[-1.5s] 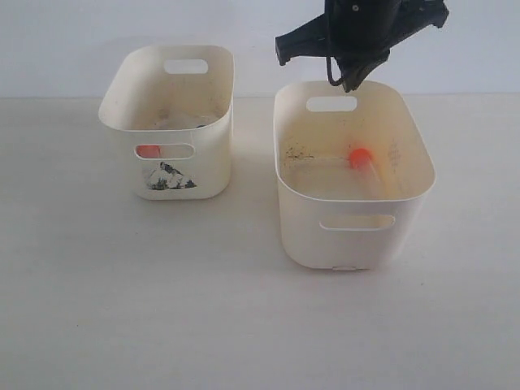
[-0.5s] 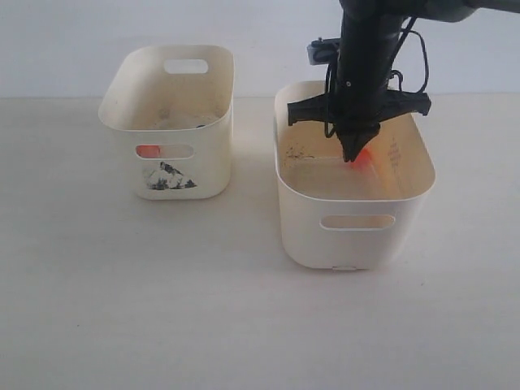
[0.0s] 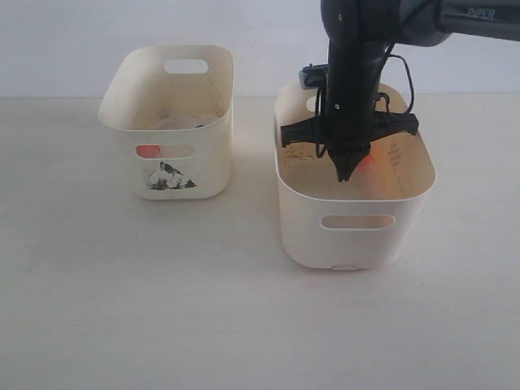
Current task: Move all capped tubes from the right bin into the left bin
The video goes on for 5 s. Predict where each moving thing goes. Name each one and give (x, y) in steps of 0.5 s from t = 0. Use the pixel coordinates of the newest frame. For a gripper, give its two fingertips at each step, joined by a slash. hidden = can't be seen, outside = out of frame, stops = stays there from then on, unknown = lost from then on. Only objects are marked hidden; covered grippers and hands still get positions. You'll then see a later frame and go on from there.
robot's right gripper: (342, 175)/(342, 175) (321, 183)/(361, 177) (323, 176)/(365, 168) (323, 176)/(367, 167) (317, 193)/(382, 176) (321, 205)/(385, 188) (356, 195)/(373, 189) (339, 204)/(376, 192) (340, 205)/(361, 199) (339, 156)/(362, 151) (266, 69)/(292, 69)

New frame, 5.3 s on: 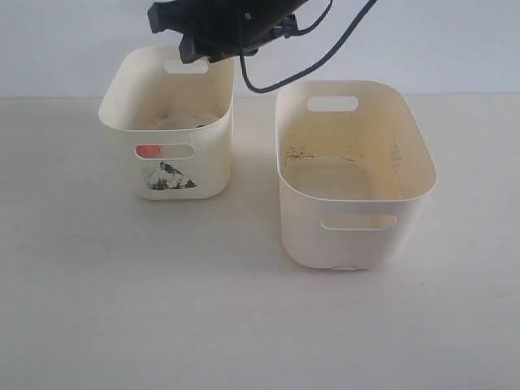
robot's right gripper: (180, 53)/(205, 54) (196, 86)/(196, 86) (210, 52)/(210, 52) (307, 57)/(307, 56) (325, 39)/(325, 39) outside outside outside outside outside outside

